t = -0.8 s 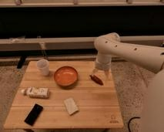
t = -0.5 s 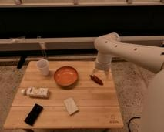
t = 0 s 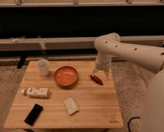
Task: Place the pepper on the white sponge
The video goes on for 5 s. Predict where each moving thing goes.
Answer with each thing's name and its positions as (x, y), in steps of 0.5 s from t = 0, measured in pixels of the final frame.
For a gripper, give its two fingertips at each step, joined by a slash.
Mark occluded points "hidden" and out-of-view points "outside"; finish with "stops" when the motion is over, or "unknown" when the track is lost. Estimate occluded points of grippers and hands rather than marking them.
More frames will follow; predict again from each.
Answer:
robot's right gripper: (92, 75)/(107, 77) (92, 75)/(107, 77) (92, 75)/(107, 77) (91, 76)/(105, 77) (89, 77)/(103, 78) (89, 78)/(102, 79) (89, 79)/(102, 80) (89, 80)/(102, 81) (89, 80)/(102, 82) (91, 81)/(100, 82) (92, 83)/(95, 83)

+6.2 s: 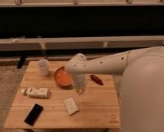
dark red pepper: (97, 80) (97, 80) (97, 80) (97, 80) (97, 80) (97, 80) (97, 80) (97, 80) (96, 81) (95, 82) (95, 83)
robot's right gripper: (77, 94)/(84, 92) (81, 88)/(98, 86) (90, 82)/(105, 80) (89, 85)/(103, 81) (89, 84)/(102, 79) (89, 81)/(102, 75) (89, 80)/(101, 75) (91, 80)/(97, 77) (94, 79)/(95, 79) (93, 80)/(93, 80) (92, 82)/(92, 81)

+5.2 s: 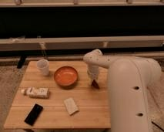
dark red pepper: (94, 83) (92, 86) (89, 89) (85, 93) (82, 96) (78, 100) (75, 102) (75, 103) (76, 103) stops
robot's right gripper: (92, 82)/(92, 81) (90, 84)/(90, 84) (85, 88)/(86, 88) (81, 93)/(81, 92) (77, 96)/(78, 95) (74, 98)/(75, 97) (72, 102)/(72, 101) (74, 105)/(75, 104) stops

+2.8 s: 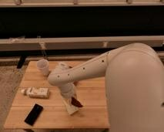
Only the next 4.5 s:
dark red pepper: (75, 102) (75, 102) (76, 103) (76, 104) (76, 104) (76, 105) (76, 105) (76, 106) stops
robot's right gripper: (72, 101)/(73, 100) (74, 104)/(75, 103) (74, 104)/(74, 103) (74, 104)/(74, 103) (74, 104)/(74, 103) (72, 106)/(75, 102) (72, 107)/(76, 102) stops

